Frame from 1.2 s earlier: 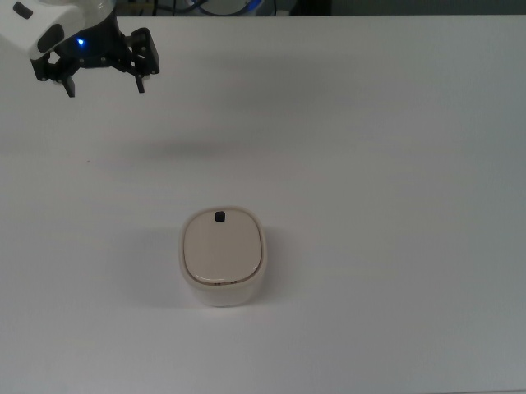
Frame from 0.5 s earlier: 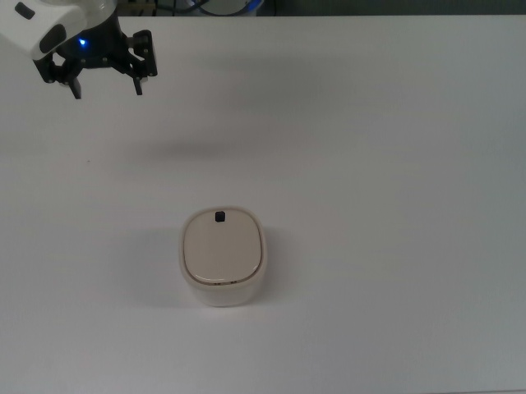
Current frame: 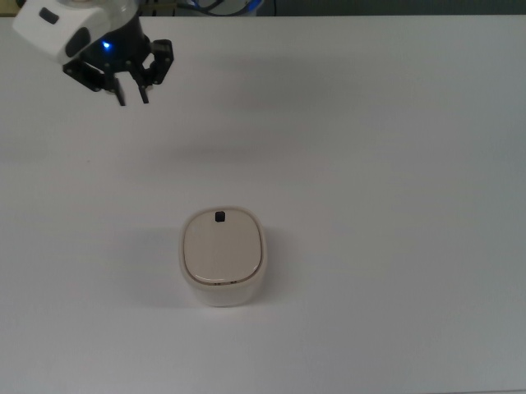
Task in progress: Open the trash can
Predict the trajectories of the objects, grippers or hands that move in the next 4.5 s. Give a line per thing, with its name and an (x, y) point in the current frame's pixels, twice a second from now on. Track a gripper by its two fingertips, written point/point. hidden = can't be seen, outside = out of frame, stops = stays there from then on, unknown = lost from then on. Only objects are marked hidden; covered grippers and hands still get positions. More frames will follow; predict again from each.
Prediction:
white trash can lid: (222, 246) (222, 246) (222, 246) (223, 246) (224, 245) (224, 251) (224, 263) stops
gripper: (123, 101)/(145, 99) (168, 150)/(168, 150) (203, 240)/(204, 240) (218, 243)/(218, 243) (218, 243)/(218, 243) (186, 205)/(187, 205) (127, 114)/(156, 110) (77, 93)/(142, 91) (70, 94)/(135, 93) (70, 97)/(134, 96)

